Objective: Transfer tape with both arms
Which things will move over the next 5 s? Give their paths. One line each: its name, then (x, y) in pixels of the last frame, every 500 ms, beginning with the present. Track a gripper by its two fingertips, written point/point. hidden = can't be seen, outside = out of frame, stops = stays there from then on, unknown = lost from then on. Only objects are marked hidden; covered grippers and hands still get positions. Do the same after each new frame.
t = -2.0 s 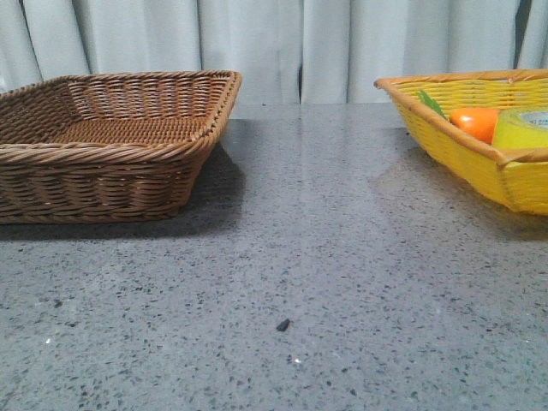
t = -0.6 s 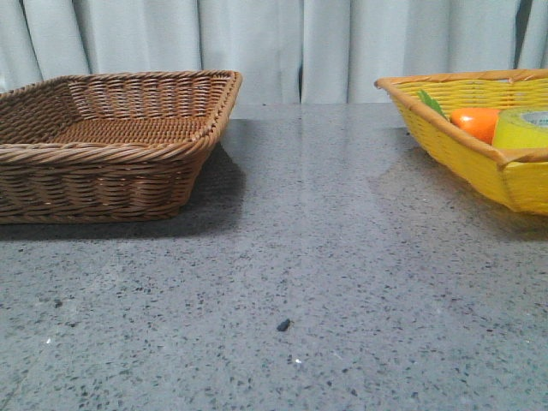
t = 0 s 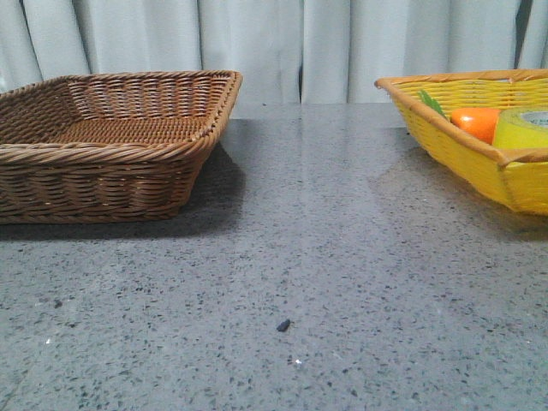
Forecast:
yellow tape roll: (539, 137) (539, 137) (539, 137) (539, 137) (539, 137) (539, 137) (542, 139) (526, 74) (467, 45) (367, 134) (344, 163)
right gripper: outside outside outside outside outside (496, 126)/(546, 115) (503, 155)/(537, 143) (483, 83)/(503, 75) (412, 49)/(432, 41) (299, 152)/(322, 141) outside

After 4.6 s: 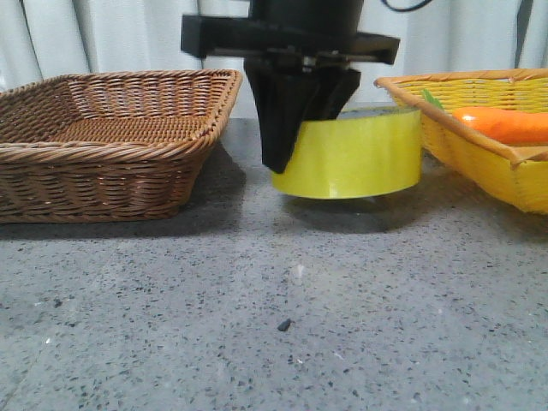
yellow tape roll: (347, 152) (344, 165) (341, 178) (340, 181) (340, 181) (337, 137) (333, 82) (329, 27) hidden (93, 96) (101, 109)
left gripper: outside outside outside outside (407, 155)/(332, 125) (405, 121)/(345, 97) (402, 80)/(361, 62) (400, 38)/(377, 27) outside (158, 117)/(136, 105) outside

